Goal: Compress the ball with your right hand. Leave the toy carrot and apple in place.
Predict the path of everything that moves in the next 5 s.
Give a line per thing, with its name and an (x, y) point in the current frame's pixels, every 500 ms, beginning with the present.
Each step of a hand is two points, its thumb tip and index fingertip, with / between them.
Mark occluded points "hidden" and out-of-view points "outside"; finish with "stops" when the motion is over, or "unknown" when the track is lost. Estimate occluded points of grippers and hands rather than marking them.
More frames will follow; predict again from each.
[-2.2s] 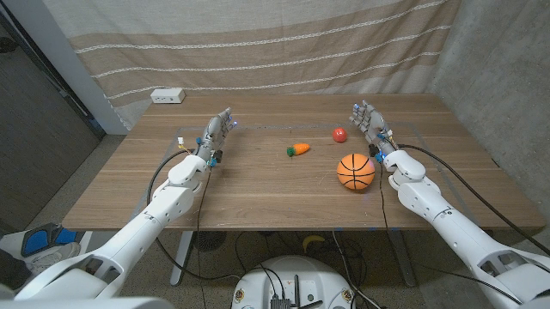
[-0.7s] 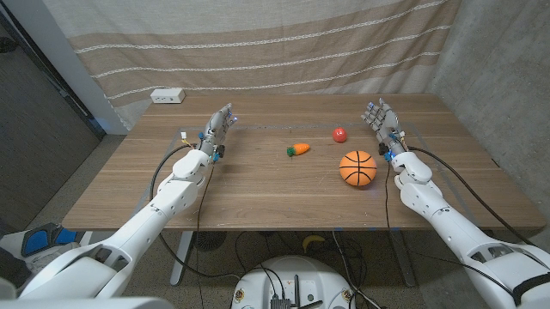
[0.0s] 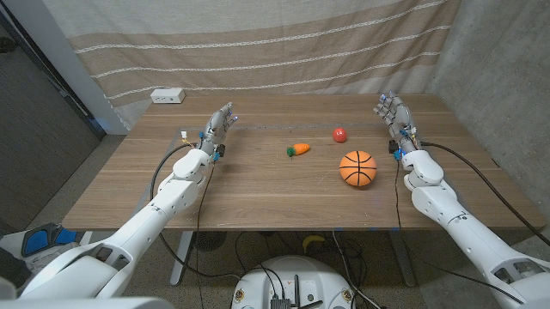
right hand: (391, 92)/(382, 97) (394, 88)/(387, 91) (398, 84)/(392, 85) (397, 85)/(393, 83) (396, 86)/(394, 81) (394, 85)/(392, 80) (391, 84)/(391, 79) (387, 83)/(391, 78) (382, 84)/(389, 78) (378, 87)/(386, 81) (372, 92)/(380, 85)

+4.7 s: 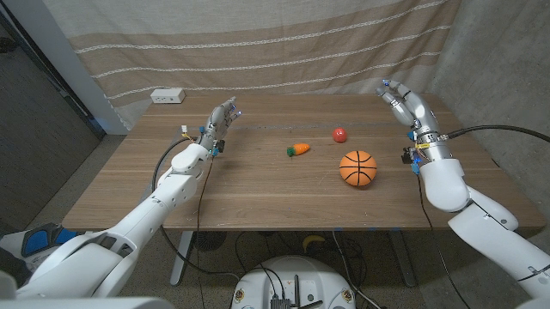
right hand: (376, 88)/(384, 82) (370, 94)/(377, 88) (364, 101)/(373, 93) (359, 107)/(370, 99) (356, 113)/(369, 105) (356, 119)/(369, 110) (355, 125)/(368, 114) (353, 132)/(368, 117) (350, 135)/(369, 120) (348, 139)/(369, 124) (346, 143)/(367, 129)

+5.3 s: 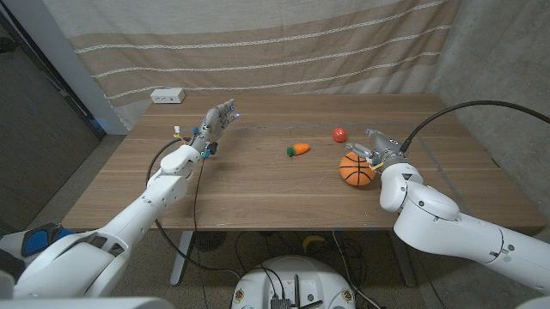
right hand: (345, 146)/(365, 131) (343, 149)/(363, 135) (340, 151)/(362, 139) (340, 155)/(360, 142) (340, 159)/(358, 144) (340, 163)/(356, 147) (341, 168)/(356, 148) (343, 172)/(357, 149) (343, 173)/(358, 149) (344, 167)/(358, 145) (344, 158)/(358, 137)

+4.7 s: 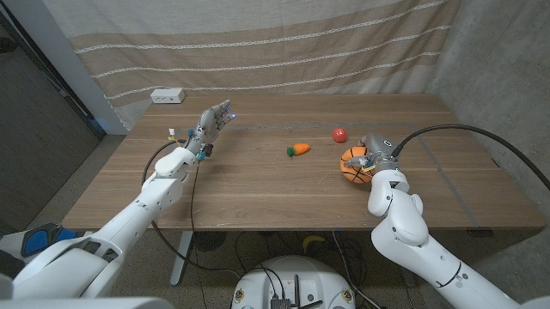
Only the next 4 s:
small orange basketball: (358, 165) (357, 156) (357, 149) (358, 143) (361, 139) (364, 134) (367, 131) (369, 127) (371, 122)
right hand: (345, 163)/(358, 142) (343, 155)/(358, 134) (343, 147)/(358, 128) (345, 141)/(362, 123) (348, 135)/(366, 119) (354, 129)/(372, 116) (359, 124)/(378, 114) (364, 120)/(382, 112) (369, 114)/(386, 108)

